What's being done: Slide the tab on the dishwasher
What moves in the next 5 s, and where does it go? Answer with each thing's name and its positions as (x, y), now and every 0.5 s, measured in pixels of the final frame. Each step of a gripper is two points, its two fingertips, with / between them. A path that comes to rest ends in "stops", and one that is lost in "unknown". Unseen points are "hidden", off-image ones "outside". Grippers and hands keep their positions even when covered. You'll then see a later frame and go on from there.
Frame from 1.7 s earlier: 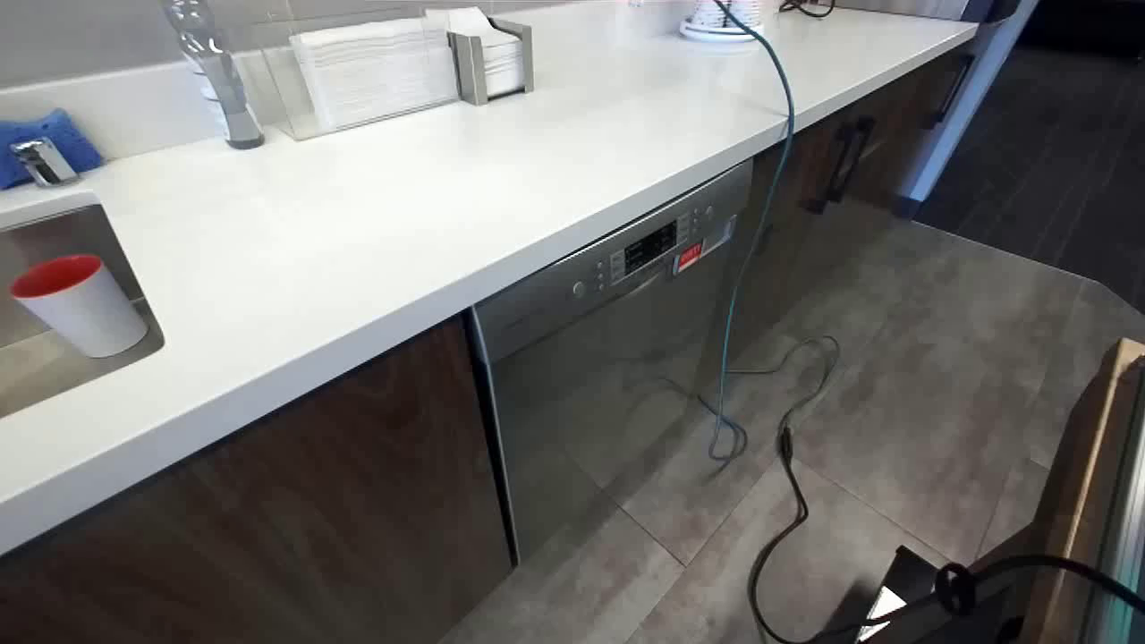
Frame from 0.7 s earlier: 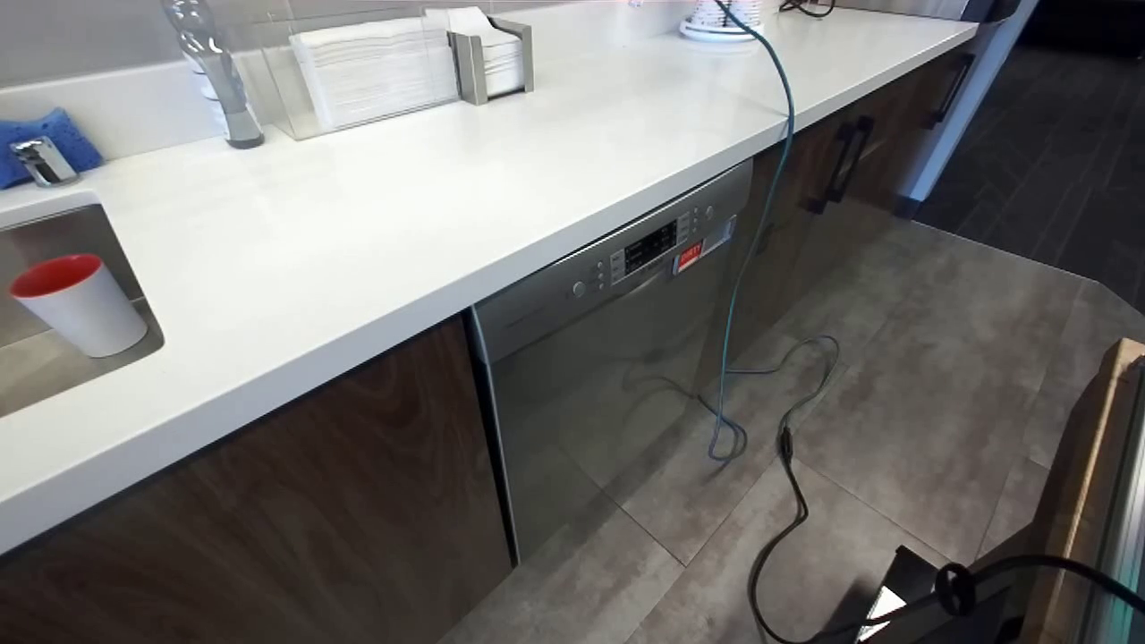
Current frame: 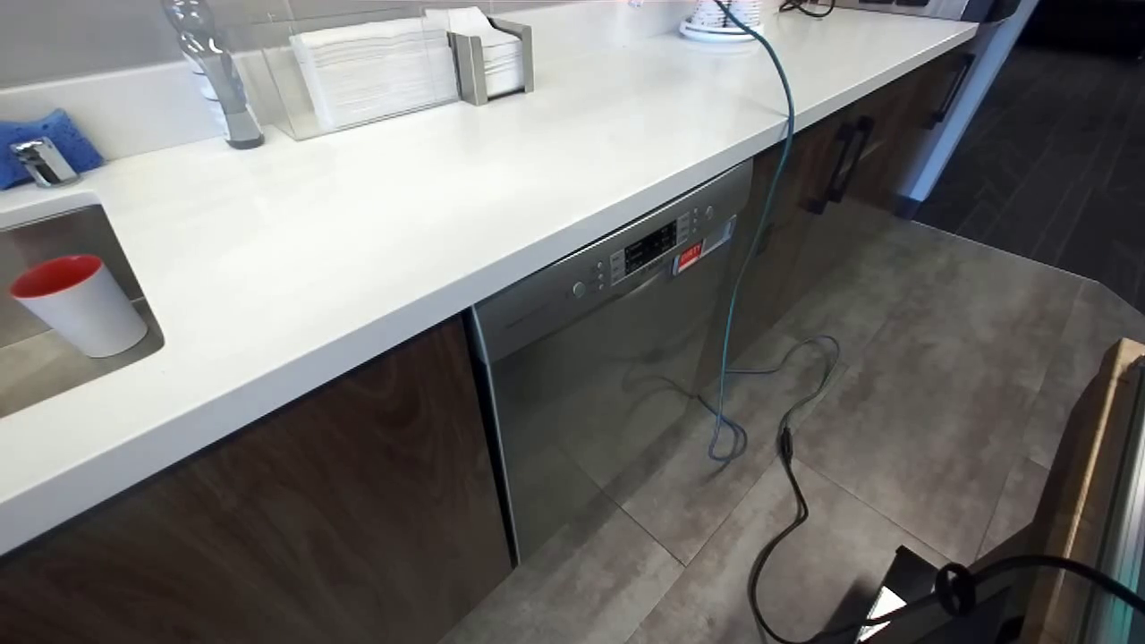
gripper: (912, 3)/(877, 2) (837, 82)/(812, 94) (802, 149)/(778, 163) (802, 149)/(778, 163) (816, 192)/(793, 204) (795, 214)/(775, 226) (750, 243)/(731, 258) (743, 262)/(726, 279) (756, 248)/(739, 267) (765, 236)/(750, 255) (756, 245)/(740, 260)

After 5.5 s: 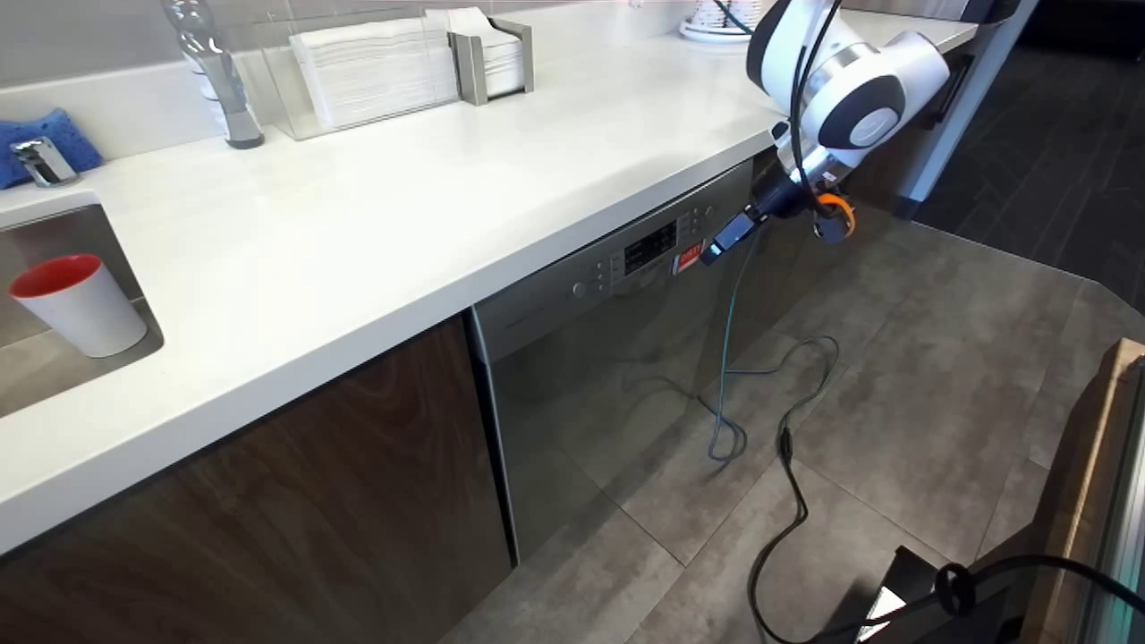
grey slider tab: (717, 236) (717, 236) (717, 236) (717, 236) (717, 236) (717, 236) (717, 237) (715, 238) (712, 240) (705, 245) (698, 250)
gripper: (724, 247)/(706, 261) (714, 251)/(695, 266) (713, 248)/(694, 265) (713, 249)/(694, 265) (709, 252)/(697, 264) (702, 257)/(700, 258) (701, 258)/(701, 258) (702, 258)/(702, 258) (699, 260)/(699, 260) (695, 263)/(695, 263) (686, 269)/(686, 269)

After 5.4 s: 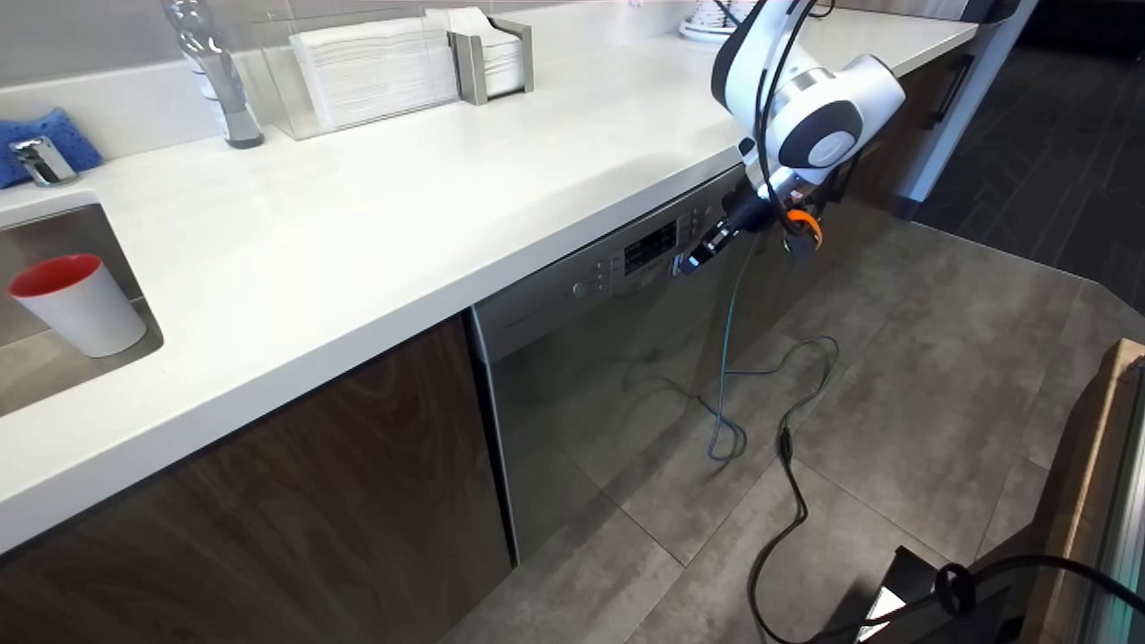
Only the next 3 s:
gripper: (684, 270)/(684, 271) (702, 282)/(694, 292) (738, 264)/(722, 284) (760, 242)/(743, 263) (779, 216)/(761, 238) (779, 202)/(758, 225) (768, 203)/(746, 227)

